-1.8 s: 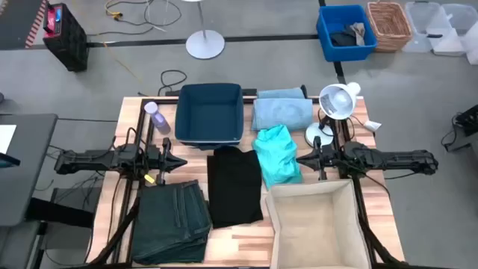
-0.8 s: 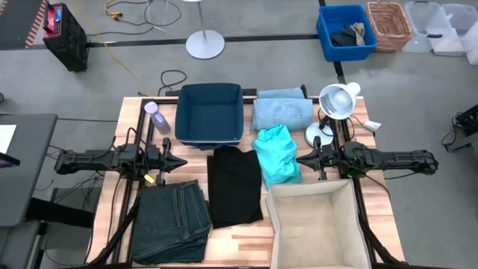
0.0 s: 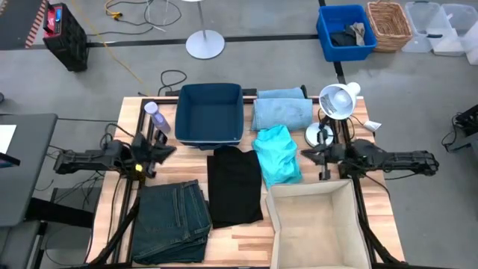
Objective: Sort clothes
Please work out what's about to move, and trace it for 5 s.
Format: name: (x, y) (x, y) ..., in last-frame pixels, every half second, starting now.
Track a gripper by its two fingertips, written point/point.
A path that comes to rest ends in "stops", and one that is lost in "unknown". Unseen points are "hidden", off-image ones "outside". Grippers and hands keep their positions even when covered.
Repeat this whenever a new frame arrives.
turquoise garment: (277, 155) (277, 155) (277, 155) (277, 155) (277, 155) (277, 156) (277, 157) (278, 156) (272, 142) (255, 126) (236, 111)
robot's left gripper: (175, 144)/(175, 144) (169, 129)/(169, 129) (175, 128)/(174, 128) (193, 119)/(194, 124) (204, 126)/(206, 131) (205, 129)/(206, 134) (205, 129)/(206, 134) (205, 130)/(206, 134) (205, 130)/(206, 134) (204, 128)/(206, 132) (204, 125)/(204, 130)
robot's right gripper: (304, 151)/(304, 149) (324, 123)/(323, 122) (277, 133)/(277, 132) (264, 144)/(265, 143) (264, 150)/(270, 146) (270, 158)/(278, 151) (270, 161)/(276, 156) (273, 157)/(273, 157) (271, 140)/(271, 140) (265, 100)/(265, 100) (240, 91)/(240, 91)

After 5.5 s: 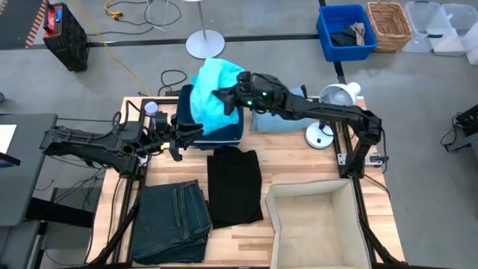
turquoise garment: (217, 95) (213, 117) stops
robot's left gripper: (204, 125)/(204, 130) (204, 126)/(204, 130) (207, 131)/(208, 136) (216, 145)/(218, 150) (216, 143)/(218, 148) (214, 148)/(214, 154) (214, 148)/(214, 153) (214, 148)/(214, 153) (214, 148)/(214, 153) (214, 149)/(214, 155) (214, 152)/(214, 158)
robot's right gripper: (212, 93)/(215, 91) (217, 97)/(223, 87) (247, 106)/(252, 97) (248, 114)/(252, 105) (244, 111)/(250, 104) (255, 113)/(262, 107) (238, 109)/(247, 104) (217, 86)/(226, 83) (253, 94)/(264, 95) (244, 105)/(254, 105) (253, 113)/(263, 114)

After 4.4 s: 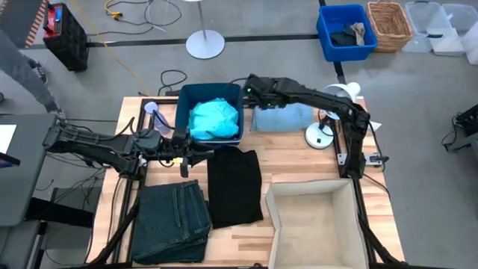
robot's left gripper: (214, 149)/(214, 154) (214, 151)/(214, 156) (214, 158)/(213, 163) stops
robot's right gripper: (248, 103)/(259, 104) (252, 112)/(263, 112) (255, 111)/(266, 113) (256, 112)/(266, 115) (251, 114)/(262, 115) (251, 113)/(263, 116) (247, 106)/(258, 111) (259, 101)/(269, 107) (260, 107)/(270, 113) (260, 107)/(271, 112) (260, 112)/(272, 112)

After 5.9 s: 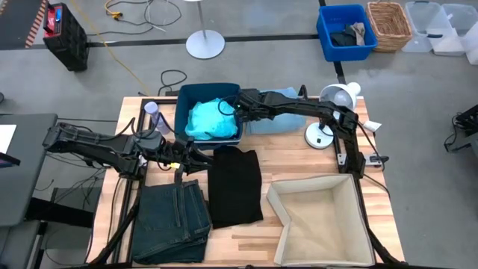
light blue jeans: (276, 112) (276, 112) (276, 113) (276, 114) (276, 115) (273, 116) (271, 112) (267, 102) (262, 100) (264, 100) (266, 101)
robot's left gripper: (213, 161)/(212, 167) (214, 160)/(212, 166) (214, 160)/(213, 166) (214, 160)/(213, 166) (214, 160)/(213, 165) (214, 160)/(213, 165) (214, 160)/(213, 165) (214, 159)/(213, 164) (214, 152)/(214, 157) (213, 131)/(217, 141) (234, 129)/(239, 143)
robot's right gripper: (247, 113)/(259, 111) (248, 121)/(259, 118) (255, 127)/(261, 126) (256, 130)/(257, 129) (258, 123)/(258, 123) (263, 108)/(263, 108) (267, 91)/(267, 91) (271, 73)/(271, 73) (257, 65)/(257, 65) (273, 53)/(273, 53) (273, 56)/(273, 56)

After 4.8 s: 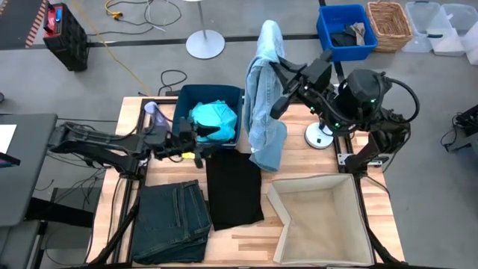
light blue jeans: (266, 101) (266, 101) (266, 102) (265, 102) (265, 102) (266, 102) (262, 102) (241, 104) (218, 103) (211, 106) (205, 109)
robot's left gripper: (222, 130)/(226, 143) (244, 130)/(251, 144) (245, 133)/(254, 146) (242, 130)/(253, 142) (248, 128)/(261, 141) (251, 119)/(265, 130) (251, 115)/(251, 115) (214, 84)/(214, 84) (176, 60)/(176, 60) (161, 51)/(161, 51) (150, 49)/(150, 49)
robot's right gripper: (273, 57)/(273, 57) (273, 56)/(273, 56) (272, 58)/(272, 58) (271, 62)/(271, 62) (271, 61)/(271, 61) (269, 66)/(269, 66) (268, 90)/(268, 90) (270, 107)/(270, 107) (265, 113)/(265, 113) (243, 128)/(250, 120) (246, 110)/(257, 99)

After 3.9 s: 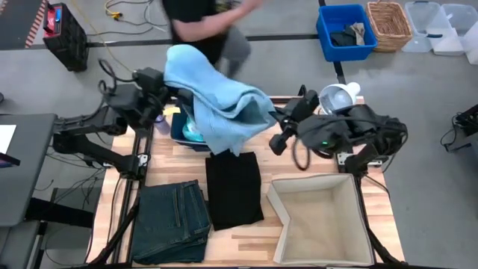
light blue jeans: (219, 102) (212, 106) (206, 109) (199, 112) (198, 118) (200, 124) (203, 126) (206, 127) stops
robot's left gripper: (179, 62)/(179, 62) (163, 52)/(163, 52) (149, 48)/(150, 48) (154, 59)/(154, 59) (152, 70)/(152, 70) (152, 74)/(152, 74) (177, 64)/(177, 64) (205, 78)/(205, 79) (196, 80)/(206, 87) (182, 76)/(196, 83) (190, 104)/(200, 113)
robot's right gripper: (268, 112)/(268, 112) (244, 127)/(250, 121) (248, 112)/(259, 101) (228, 109)/(234, 101) (215, 117)/(219, 111) (227, 117)/(231, 112) (222, 130)/(225, 125) (223, 133)/(226, 128) (223, 134)/(226, 129) (220, 137)/(225, 128) (217, 145)/(220, 130)

